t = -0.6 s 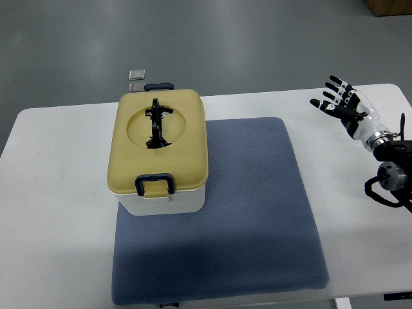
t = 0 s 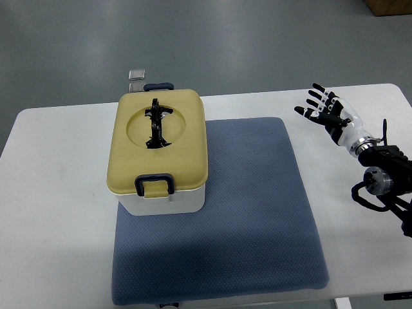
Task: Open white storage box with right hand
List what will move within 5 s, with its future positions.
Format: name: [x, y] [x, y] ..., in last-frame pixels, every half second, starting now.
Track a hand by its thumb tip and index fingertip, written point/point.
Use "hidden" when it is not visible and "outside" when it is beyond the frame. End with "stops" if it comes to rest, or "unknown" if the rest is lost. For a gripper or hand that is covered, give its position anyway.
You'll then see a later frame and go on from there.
white and black robot hand: [295, 109]/[309, 92] [287, 101]/[298, 79] [278, 93]/[288, 67] [259, 75]/[261, 29] [229, 75]/[203, 22] [209, 94]/[169, 54] [193, 117]/[142, 93] [178, 135]/[122, 126] [168, 133]/[131, 131] [165, 129]/[139, 131] [166, 124]/[148, 127]

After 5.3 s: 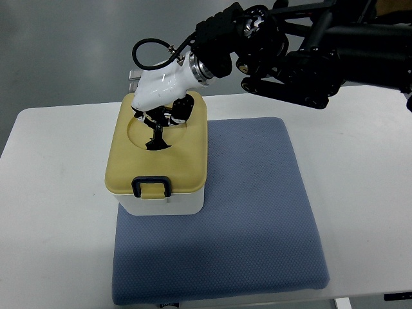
yellow lid with black handle: [158, 142] [157, 142] [151, 130] [181, 98] [249, 94] [295, 113] [286, 145] [282, 149] [277, 153] [273, 157] [273, 157]
white and black robot hand: [165, 123]/[153, 127] [161, 118]/[146, 121] [162, 96]/[143, 98] [198, 63]/[182, 63] [267, 66]/[254, 64] [313, 89]/[301, 86] [304, 124]/[292, 121] [300, 135]/[280, 126] [296, 146]/[268, 131] [292, 157]/[256, 136] [292, 131]/[269, 110]

